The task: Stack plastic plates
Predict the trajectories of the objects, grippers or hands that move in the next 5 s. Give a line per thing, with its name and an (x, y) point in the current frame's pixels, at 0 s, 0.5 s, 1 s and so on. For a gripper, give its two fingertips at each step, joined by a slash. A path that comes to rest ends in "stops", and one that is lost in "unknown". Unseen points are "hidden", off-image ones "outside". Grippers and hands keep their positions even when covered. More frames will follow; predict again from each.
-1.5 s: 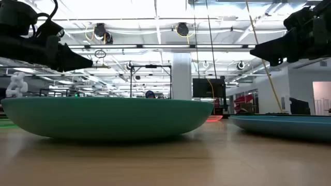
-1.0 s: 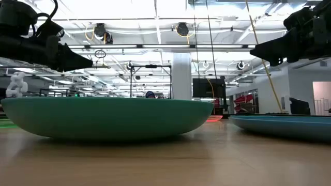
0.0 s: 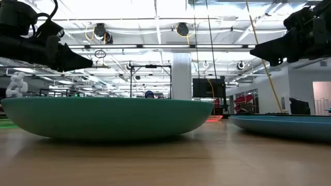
robot's left gripper: (93, 65)/(94, 63) (93, 65)/(94, 63) (93, 65)/(94, 64) (94, 46)/(95, 42) (95, 7)/(96, 1) (112, 39)/(113, 39) (107, 50)/(106, 51) (106, 51)/(106, 51) (109, 46)/(109, 45) stops
robot's right gripper: (256, 56)/(251, 60) (256, 56)/(251, 60) (256, 57)/(251, 59) (247, 37)/(245, 44) (226, 41)/(228, 48) (219, 46)/(220, 53) (217, 42)/(215, 50) (228, 49)/(228, 60) (196, 47)/(198, 57) (177, 60)/(177, 66) (174, 94)/(176, 97)

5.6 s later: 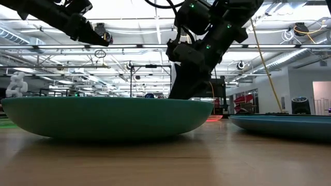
large teal-green plate: (108, 118) (109, 118) (111, 118) (115, 118) (122, 118) (140, 113) (202, 87) (264, 60) (287, 85) (300, 99) (304, 105)
robot's right gripper: (170, 103)/(174, 106) (168, 109)/(172, 111) (165, 106)/(169, 109) (157, 117)/(161, 119) (157, 116)/(157, 116) (156, 92)/(156, 93) (198, 72)/(198, 72) (225, 74)/(225, 74) (253, 76)/(253, 76) (278, 93)/(278, 93) (288, 98)/(287, 99)

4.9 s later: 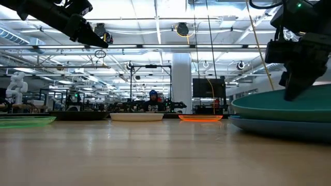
robot's left gripper: (109, 47)/(109, 46) (109, 47)/(109, 46) (109, 47)/(109, 46) (109, 47)/(109, 46) (110, 55)/(112, 52) (123, 65)/(125, 61) (127, 71)/(131, 66) (135, 71)/(139, 67) (95, 97)/(98, 99) (90, 103)/(94, 105) (92, 104)/(96, 105)
robot's right gripper: (287, 97)/(286, 98) (293, 103)/(293, 103) (291, 103)/(290, 104) (289, 102)/(288, 104) (246, 64)/(246, 70) (228, 33)/(226, 36) (224, 9)/(221, 12) (227, 7)/(225, 10) (228, 10)/(225, 12) stops

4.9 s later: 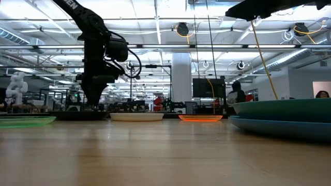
black plate: (80, 115) (80, 115) (80, 115) (84, 114) (82, 112) (124, 75) (167, 38) (187, 15) (196, 14) (209, 30) (221, 45)
robot's left gripper: (92, 104)/(96, 105) (93, 105)/(97, 106) (96, 119)/(99, 121) (97, 120)/(98, 121) (92, 110)/(92, 110) (113, 91)/(113, 91) (162, 36)/(162, 36) outside outside (194, 11)/(194, 11) (201, 38)/(200, 38)
robot's right gripper: (228, 10)/(225, 13) (228, 10)/(225, 13) (228, 11)/(226, 14) (228, 11)/(226, 14) (228, 9)/(225, 12) outside outside outside outside outside outside

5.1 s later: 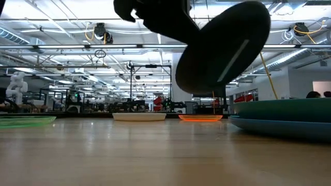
black plate: (223, 48) (245, 27) (271, 27) (287, 39) (300, 42) (297, 53) (298, 64) (300, 77) (303, 102) (304, 99) hidden
robot's left gripper: (206, 43)/(206, 43) (214, 24)/(213, 24) (243, 9)/(242, 9) (254, 44)/(253, 44) (276, 44)/(276, 44) (267, 52)/(267, 52) (272, 48)/(271, 48) (272, 48)/(271, 48) (271, 32)/(271, 29) (219, 51)/(212, 48) (173, 53)/(165, 48)

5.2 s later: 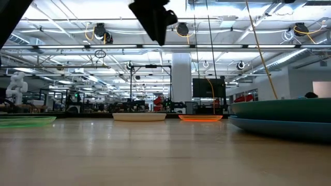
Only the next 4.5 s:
robot's left gripper: (160, 44)/(152, 39) (133, 52)/(129, 49) (129, 84)/(126, 85) (126, 86)/(124, 88) (120, 93)/(119, 94) (119, 79)/(119, 79) (114, 53)/(114, 52) (110, 37)/(111, 36) stops
robot's right gripper: outside outside (219, 27)/(222, 32) (201, 34)/(204, 38) (177, 42)/(180, 44) (158, 57)/(161, 59) (142, 74)/(145, 75) (131, 98)/(134, 98) (137, 111)/(140, 112) (137, 120)/(140, 120)

